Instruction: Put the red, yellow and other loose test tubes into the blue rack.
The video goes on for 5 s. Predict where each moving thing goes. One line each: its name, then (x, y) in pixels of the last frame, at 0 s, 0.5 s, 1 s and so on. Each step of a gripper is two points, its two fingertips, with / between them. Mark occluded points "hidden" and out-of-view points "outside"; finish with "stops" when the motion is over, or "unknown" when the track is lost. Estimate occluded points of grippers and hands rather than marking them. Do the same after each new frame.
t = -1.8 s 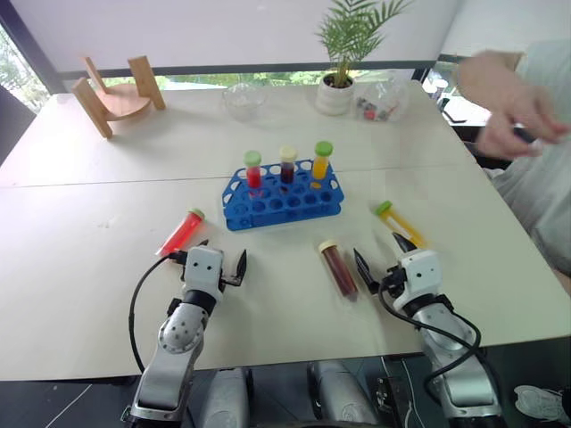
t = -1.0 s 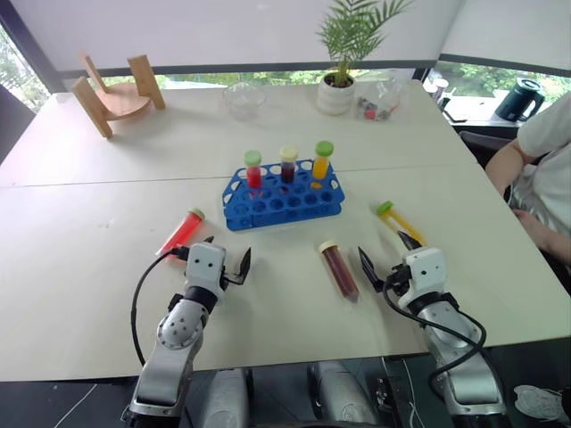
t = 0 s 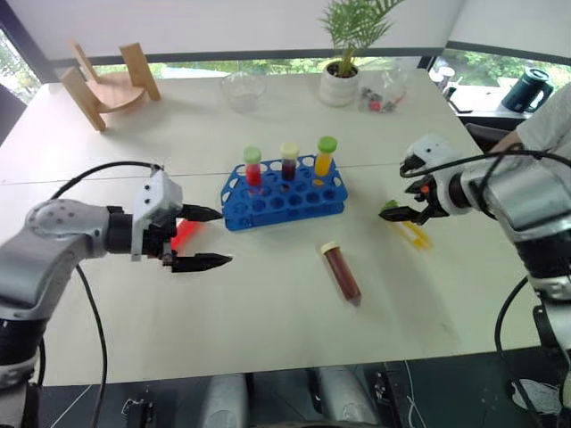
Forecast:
yellow test tube with green cap: (408, 226) (384, 203) (361, 180) (338, 168) (330, 168) (327, 172) (327, 180) (327, 185) stops
brown test tube with cream cap: (342, 272) (340, 271) (339, 270) (336, 269) (335, 269) (335, 268) (336, 268) (336, 268) (348, 266) (327, 226) (293, 172)
left gripper: (223, 216)/(233, 259) (221, 206)/(233, 248) (220, 196)/(233, 238) (219, 187)/(233, 229) (223, 189)/(238, 230) (228, 192)/(243, 233) (232, 200)/(246, 242) (239, 210)/(252, 251) (243, 209)/(257, 251) (238, 206)/(252, 246) (217, 204)/(233, 241)
right gripper: (378, 215)/(404, 191) (362, 191)/(385, 174) (346, 167)/(367, 156) (328, 156)/(349, 152) (321, 158)/(342, 153) (319, 175)/(340, 167) (323, 217)/(346, 199) (327, 256)/(349, 232) (330, 260)/(341, 244) (307, 223)/(315, 208) (279, 157)/(305, 152)

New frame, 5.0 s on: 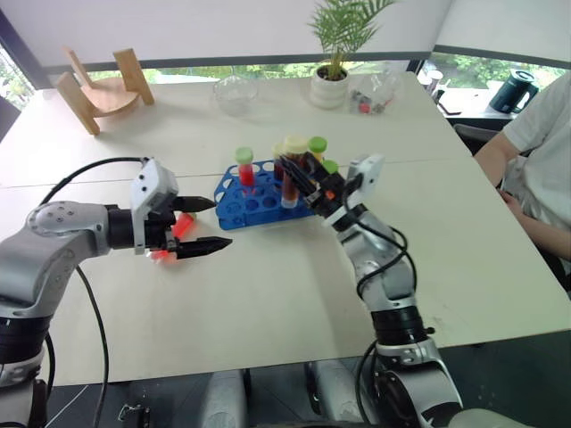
yellow test tube with green cap: (324, 186) (322, 186) (322, 186) (322, 186) (322, 186) (323, 186) (325, 186) (331, 186) (332, 186) (337, 188) (339, 188)
brown test tube with cream cap: (293, 172) (290, 175) (288, 176) (287, 177) (285, 185) (286, 188) (289, 190) (295, 190) (297, 190) (301, 190) (303, 191)
red test tube with green cap: (172, 235) (170, 235) (170, 235) (170, 235) (170, 235) (171, 235) (173, 235) (181, 229) (208, 198) (251, 166) (265, 174)
left gripper: (217, 204)/(233, 241) (219, 202)/(236, 240) (219, 201)/(237, 239) (219, 201)/(237, 239) (221, 200)/(238, 238) (192, 203)/(213, 231) (176, 207)/(197, 224) (201, 208)/(209, 217) (216, 174)/(229, 181) (243, 135)/(265, 144) (256, 147)/(279, 156)
right gripper: (279, 157)/(305, 152) (278, 160)/(302, 156) (275, 161)/(300, 157) (272, 161)/(297, 158) (271, 170)/(295, 167) (281, 218)/(295, 187) (288, 258)/(294, 204) (291, 258)/(295, 203) (301, 251)/(307, 196) (304, 243)/(314, 190) (305, 239)/(317, 187)

